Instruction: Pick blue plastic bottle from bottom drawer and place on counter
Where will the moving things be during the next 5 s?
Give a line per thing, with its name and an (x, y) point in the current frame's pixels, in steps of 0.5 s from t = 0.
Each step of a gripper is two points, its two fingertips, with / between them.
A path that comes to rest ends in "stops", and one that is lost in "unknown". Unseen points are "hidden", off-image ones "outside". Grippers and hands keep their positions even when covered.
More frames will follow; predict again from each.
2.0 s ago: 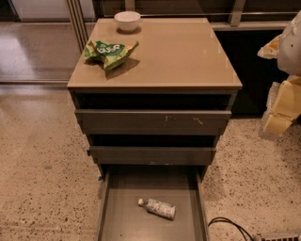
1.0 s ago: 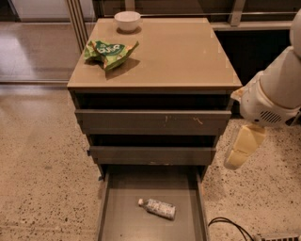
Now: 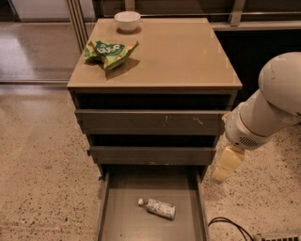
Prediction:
robot gripper: (216, 181)/(223, 118) (208, 190)/(220, 133) (194, 196)/(207, 143) (191, 197)/(204, 146) (184, 202)/(195, 153) (175, 209)/(185, 163) (173, 212)/(182, 166) (170, 218)/(179, 174) (165, 224)/(176, 184) (161, 228)/(173, 190) (160, 228)/(172, 191)

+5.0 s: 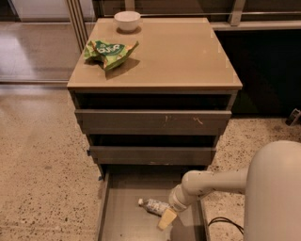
clear plastic bottle with blue label: (158, 209) (158, 209) (158, 209) (158, 209) (158, 209) (158, 209) (158, 209) (154, 213) (154, 214) (154, 212) (155, 209)
robot gripper: (160, 228)/(172, 191) (155, 224)/(166, 194) (149, 223)/(161, 197) (147, 224)/(160, 199) (145, 227)/(157, 203) (145, 223)/(156, 202) (146, 222)/(155, 203) (148, 217)/(154, 207) (149, 217)/(154, 208) (150, 214)/(155, 205) (150, 212)/(156, 203)

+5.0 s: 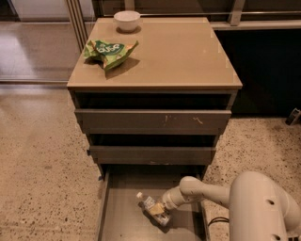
clear plastic bottle with blue label: (155, 209) (158, 203) (160, 199) (161, 195) (165, 184) (169, 173) (170, 169) (174, 163) (179, 158) (182, 145) (185, 132)
robot gripper: (150, 212)/(156, 203) (155, 205)/(160, 195) (156, 202)/(161, 191) (157, 198)/(163, 187) (162, 186)/(167, 175) (166, 174)/(171, 164) (167, 170)/(172, 160) (173, 164)/(177, 154) (179, 159)/(182, 147) (182, 146)/(185, 135) (185, 133)/(188, 122)

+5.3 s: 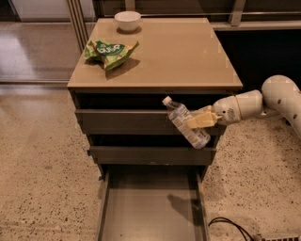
clear plastic bottle with blue label: (187, 124) (193, 110) (199, 97) (205, 81) (208, 71) (208, 64) (202, 53) (192, 46) (190, 45) (187, 44) (187, 44)
robot gripper: (188, 124)/(190, 114) (195, 110)/(198, 100) (203, 96)/(205, 86) (210, 80)/(211, 71) (212, 70)/(214, 61) (211, 64)/(213, 55) (205, 54)/(207, 46) (194, 49)/(196, 42) (192, 48)/(195, 41) (189, 48)/(192, 41) (189, 47)/(192, 41)

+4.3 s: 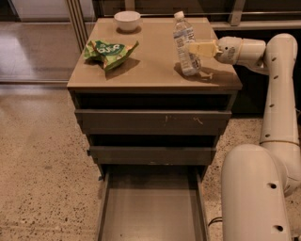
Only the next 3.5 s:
clear plastic bottle with blue label: (187, 45) (187, 44) (187, 43) (187, 41) (186, 41) (186, 41) (186, 42) (181, 49)
robot gripper: (189, 48)/(192, 41) (189, 47)/(192, 41) (188, 46)/(192, 40) (187, 45)/(191, 39) (187, 44)/(191, 39) (187, 44)/(191, 39) (187, 45)/(191, 39) (189, 49)/(200, 40)

